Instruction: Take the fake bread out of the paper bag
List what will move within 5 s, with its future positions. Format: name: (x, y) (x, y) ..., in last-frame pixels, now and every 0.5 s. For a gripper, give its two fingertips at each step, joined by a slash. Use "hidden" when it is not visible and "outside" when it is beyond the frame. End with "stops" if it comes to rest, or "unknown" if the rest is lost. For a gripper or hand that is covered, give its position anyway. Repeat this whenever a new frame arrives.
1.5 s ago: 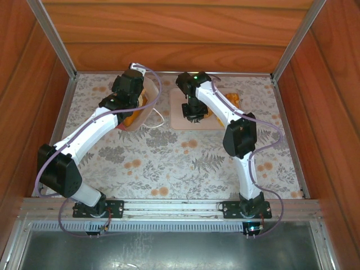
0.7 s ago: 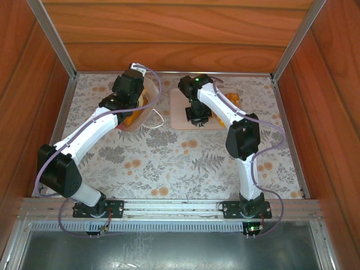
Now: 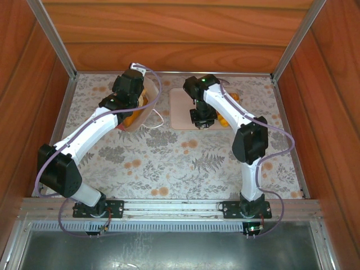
red and white paper bag: (136, 105) (139, 106) (142, 107) (145, 108) (147, 111) (149, 113) (148, 113) (147, 113) stops
white-tipped metal tongs: (204, 111) (195, 110) (187, 108) (180, 110) (177, 116) (173, 119) (167, 118) (163, 117) stops
oblong orange bread: (135, 113) (138, 113) (140, 114) (143, 116) (144, 118) (145, 120) (144, 121) hidden hidden hidden hidden
robot's left gripper: (126, 77)/(126, 77) (127, 78)/(127, 78) (137, 81)/(137, 82) (143, 83)/(143, 83) (148, 87)/(148, 87) (151, 90)/(151, 90) (151, 91)/(151, 91) stops
robot's right gripper: (200, 128)/(207, 127) (201, 121)/(208, 121) (191, 110)/(198, 111) (181, 118)/(188, 119) (179, 125)/(186, 125) (175, 126)/(182, 125) (168, 125)/(177, 124) (164, 123)/(173, 122) (161, 121)/(170, 120) (159, 122)/(168, 121) (160, 121)/(167, 121)

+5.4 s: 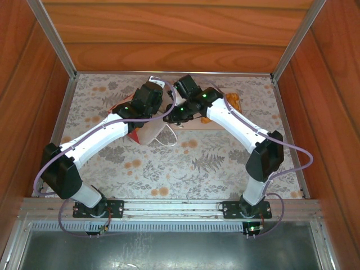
white-tipped metal tongs: (163, 114) (176, 115) (191, 114) (207, 112) (205, 111) (198, 110) (196, 112) (196, 114) (195, 115) (194, 116) (191, 115)
short golden bread roll: hidden (163, 104) (176, 100) (192, 94) hidden hidden hidden (189, 97) (188, 98) (186, 99) (185, 100)
robot's right gripper: (164, 120)/(170, 120) (177, 124)/(183, 123) (196, 126)/(202, 125) (210, 122)/(216, 121) (202, 115)/(208, 114) (196, 114)/(201, 113) (195, 116)/(200, 115) (194, 121)/(200, 120) (192, 127)/(201, 125) (195, 126)/(199, 125) (190, 124)/(194, 123)

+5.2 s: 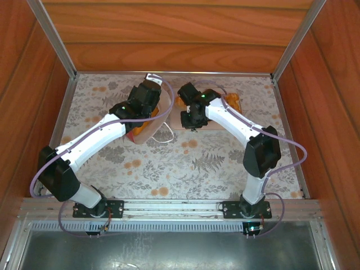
white-tipped metal tongs: (190, 115) (191, 111) (193, 108) (194, 105) (193, 105) (191, 103) (192, 103) (193, 106) (191, 109) (186, 118) (184, 127)
short golden bread roll: (185, 101) (186, 99) (186, 97) (187, 94) (186, 94) (185, 91) stops
robot's left gripper: (145, 89)/(145, 89) (145, 89)/(145, 89) (145, 89)/(145, 89) (145, 88)/(145, 89) (144, 88)/(144, 88) (144, 88)/(144, 88) (144, 88)/(144, 88) (144, 89)/(144, 90) (146, 91)/(146, 91) (150, 93)/(150, 93) (159, 97)/(159, 97)
robot's right gripper: (188, 126)/(192, 126) (190, 127)/(194, 126) (192, 119)/(196, 119) (195, 111)/(199, 111) (191, 113)/(195, 113) (188, 109)/(191, 109) (187, 110)/(191, 111) (195, 116)/(199, 117) (192, 118)/(198, 118) (182, 128)/(188, 127) (185, 134)/(191, 134)

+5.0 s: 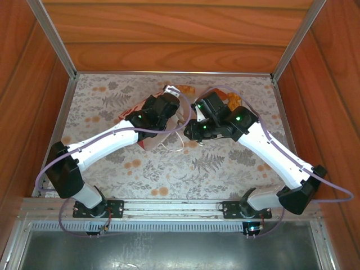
red and white paper bag: (152, 118) (152, 120) (153, 122) (155, 122) (154, 122) (154, 122) (153, 123) (151, 122) (149, 119) (146, 114) (138, 110)
white-tipped metal tongs: (184, 127) (180, 125) (175, 123) (172, 121) (170, 120) (169, 119) (168, 119) (169, 119) (172, 120) (180, 120) (197, 113)
robot's left gripper: (159, 97)/(159, 97) (161, 100)/(161, 100) (163, 102)/(163, 102) (166, 105)/(166, 105) (167, 106)/(167, 106) (167, 107)/(167, 107) (167, 107)/(167, 107) (167, 106)/(167, 106) (159, 101)/(159, 101) (152, 97)/(152, 97) (142, 96)/(142, 96)
robot's right gripper: (185, 134)/(191, 134) (181, 131)/(189, 132) (175, 128)/(183, 130) (173, 126)/(181, 129) (171, 124)/(179, 128) (167, 121)/(174, 126) (166, 121)/(173, 125) (171, 122)/(175, 124) (174, 123)/(179, 125) (182, 125)/(187, 126) (199, 121)/(204, 123)

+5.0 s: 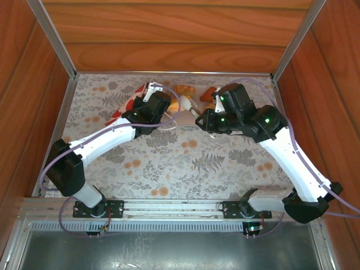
red and white paper bag: (138, 110) (136, 116) (136, 117) stops
white-tipped metal tongs: (196, 114) (211, 112) (207, 111) (202, 111) (197, 110) (196, 108) (195, 106) (193, 103) (191, 104) (188, 109) (189, 111)
oblong orange bread: (178, 105) (198, 105) (198, 107) (197, 110) (195, 112) (195, 111) (194, 110) (191, 109) (191, 108) hidden hidden
robot's right gripper: (197, 122)/(203, 123) (212, 117)/(218, 118) (208, 117)/(214, 117) (200, 114)/(206, 114) (197, 113)/(203, 112) (195, 112)/(205, 111) (192, 108)/(201, 107) (189, 104)/(197, 104) (186, 104)/(192, 104) (179, 116)/(184, 115) (182, 122)/(187, 121)

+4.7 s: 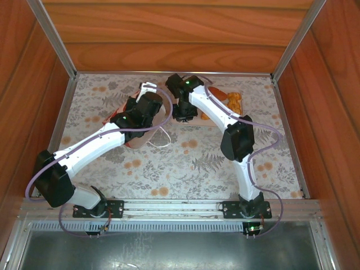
red and white paper bag: (136, 120) (136, 120) (136, 120) (136, 121) (138, 122) stops
white-tipped metal tongs: (188, 111) (190, 111) (193, 111) (196, 110) (196, 114) (187, 124) (178, 133) (168, 133) (162, 130) (159, 128) (158, 128)
robot's left gripper: (138, 96)/(138, 96) (138, 96)/(138, 96) (138, 95)/(138, 95) (139, 96)/(139, 96) (142, 97)/(142, 97) (143, 99)/(143, 99) (150, 104)/(150, 104) (153, 105)/(153, 105) stops
robot's right gripper: (180, 121)/(185, 120) (186, 122)/(190, 122) (194, 122)/(198, 121) (194, 121)/(199, 121) (198, 121)/(204, 121) (186, 133)/(192, 133) (179, 138)/(185, 138) (167, 141)/(174, 142) (160, 140)/(168, 142) (158, 140)/(165, 142) (156, 139)/(162, 142)

